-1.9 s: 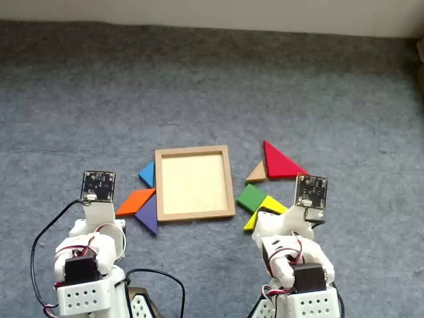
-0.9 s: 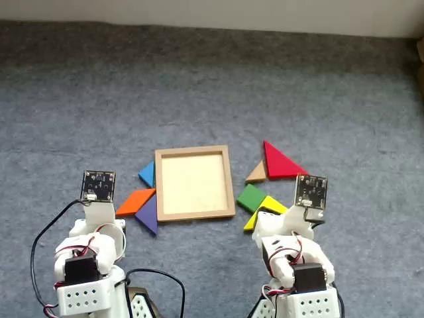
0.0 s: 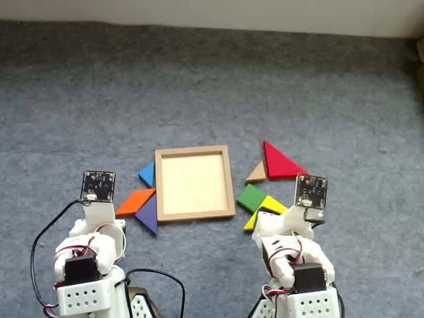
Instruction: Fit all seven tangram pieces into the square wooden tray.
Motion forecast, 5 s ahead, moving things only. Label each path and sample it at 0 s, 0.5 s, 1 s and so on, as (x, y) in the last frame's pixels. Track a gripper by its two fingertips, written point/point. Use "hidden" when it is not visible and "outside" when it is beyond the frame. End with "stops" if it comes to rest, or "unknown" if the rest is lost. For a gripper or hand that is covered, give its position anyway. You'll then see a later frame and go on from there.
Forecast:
large red triangle: (281, 164) (281, 164) (281, 164) (281, 164) (281, 164) (281, 164) (282, 166) (285, 173) (288, 178) (288, 180) (288, 181)
right gripper: (278, 230)/(284, 231) (285, 232)/(291, 234) (289, 212)/(296, 212) (293, 192)/(300, 190) (294, 175)/(302, 171) (283, 172)/(297, 162) (277, 168)/(297, 156) (280, 162)/(303, 158) (283, 163)/(308, 161) (282, 171)/(307, 164) (278, 175)/(303, 166)

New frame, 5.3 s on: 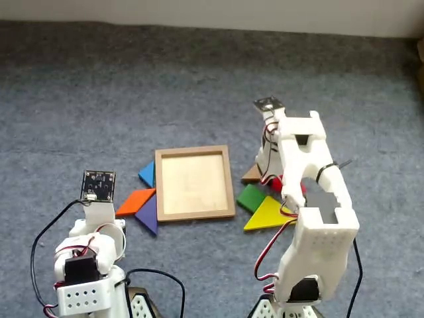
large red triangle: (288, 182) (290, 184) (290, 184) (291, 185) (293, 185) (295, 185) (295, 187) (294, 185) (288, 162) (281, 133) (280, 128)
right gripper: (276, 178)/(300, 168) (276, 184)/(302, 173) (274, 192)/(299, 178) (276, 197)/(300, 180) (278, 196)/(302, 178) (280, 194)/(302, 177) (281, 185)/(301, 169) (278, 192)/(297, 175) (282, 183)/(297, 169) (288, 168)/(297, 161) (280, 146)/(295, 139)

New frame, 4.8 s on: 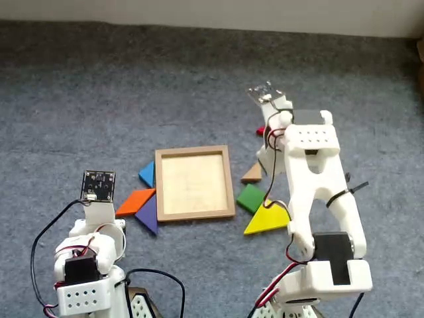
large red triangle: (280, 128) (280, 128) (281, 127) (281, 128) (285, 148) (291, 181) (291, 179) (291, 177) (291, 165) (283, 158) (278, 162)
large yellow triangle: (270, 219) (270, 219) (270, 219) (270, 219) (270, 219) (270, 219) (271, 218) (271, 217) (275, 205) (276, 202) (273, 209)
green square: (252, 198) (252, 198) (252, 198) (252, 198) (252, 198) (252, 198) (252, 198) (252, 197) (254, 189) (254, 185) (252, 190)
small tan triangle: (254, 174) (254, 174) (254, 174) (254, 174) (254, 174) (254, 174) (254, 173) (254, 172) (257, 164) (258, 162) (256, 167)
square wooden tray: (194, 183) (194, 183) (194, 183) (194, 183) (194, 183) (194, 183) (194, 182) (194, 182) (198, 176) (199, 174) (197, 178)
orange parallelogram: (135, 202) (135, 202) (135, 202) (135, 202) (135, 202) (135, 202) (135, 202) (136, 201) (140, 197) (142, 195) (138, 198)
purple triangle: (149, 215) (149, 215) (149, 215) (149, 215) (149, 215) (149, 215) (149, 214) (150, 214) (155, 209) (156, 207) (153, 210)
right gripper: (280, 164)/(292, 154) (281, 121)/(299, 116) (277, 118)/(298, 114) (282, 114)/(303, 111) (282, 140)/(303, 137) (287, 169)/(305, 157) (296, 176)/(315, 166) (306, 183)/(325, 175) (313, 175)/(332, 169) (307, 159)/(327, 154) (291, 171)/(311, 165)

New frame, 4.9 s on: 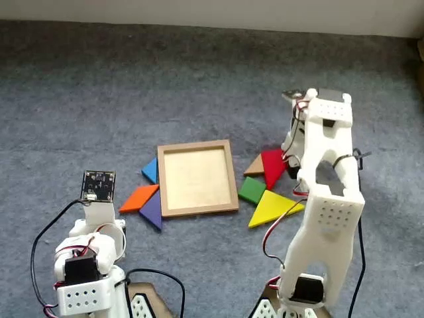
large red triangle: (278, 162) (278, 162) (278, 165) (291, 185) (300, 198) (300, 199) (297, 198) (298, 199) (300, 200) (303, 205) (302, 208)
large yellow triangle: (273, 209) (273, 209) (272, 209) (272, 214) (272, 217) (272, 217) (271, 218) (271, 219) (271, 219) (265, 232) (262, 236)
green square: (252, 190) (252, 190) (252, 191) (251, 196) stops
small tan triangle: (256, 167) (256, 167) (255, 168) (258, 176) (260, 181) stops
right gripper: (293, 176)/(313, 170) (282, 150)/(302, 145) (268, 154)/(288, 150) (278, 173)/(299, 167) (288, 184)/(308, 178) (289, 186)/(311, 184) (282, 192)/(304, 194) (281, 194)/(303, 197) (284, 191)/(306, 195) (291, 192)/(310, 195) (294, 183)/(312, 184)

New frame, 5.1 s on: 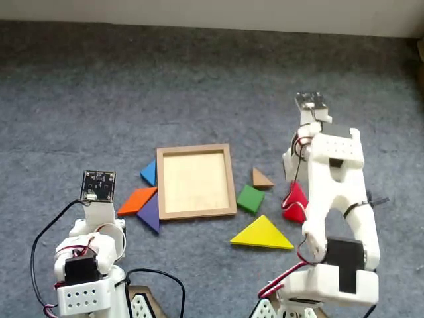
right gripper: (295, 181)/(313, 182) (291, 205)/(311, 203) (287, 217)/(309, 212) (286, 211)/(310, 202) (286, 213)/(310, 201) (286, 214)/(309, 202) (287, 216)/(310, 204) (289, 219)/(311, 206) (290, 223)/(311, 208) (293, 221)/(311, 206) (291, 216)/(310, 200)

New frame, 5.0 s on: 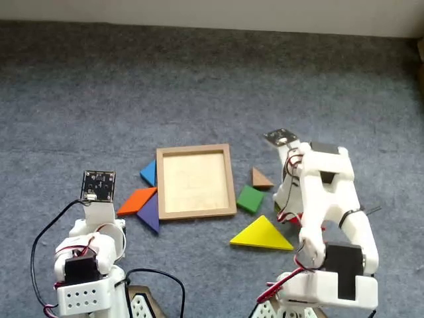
large red triangle: (302, 213) (301, 209) (301, 209) (301, 208) (300, 207) (290, 200) (284, 196) (281, 193) stops
right gripper: (291, 216)/(310, 200) (279, 212)/(299, 197) (283, 214)/(304, 198) (287, 215)/(306, 198) (290, 215)/(303, 199) (290, 209)/(302, 198) (281, 200)/(297, 191) (271, 198)/(292, 189) (267, 195)/(290, 188) (266, 189)/(290, 186) (266, 190)/(290, 188)

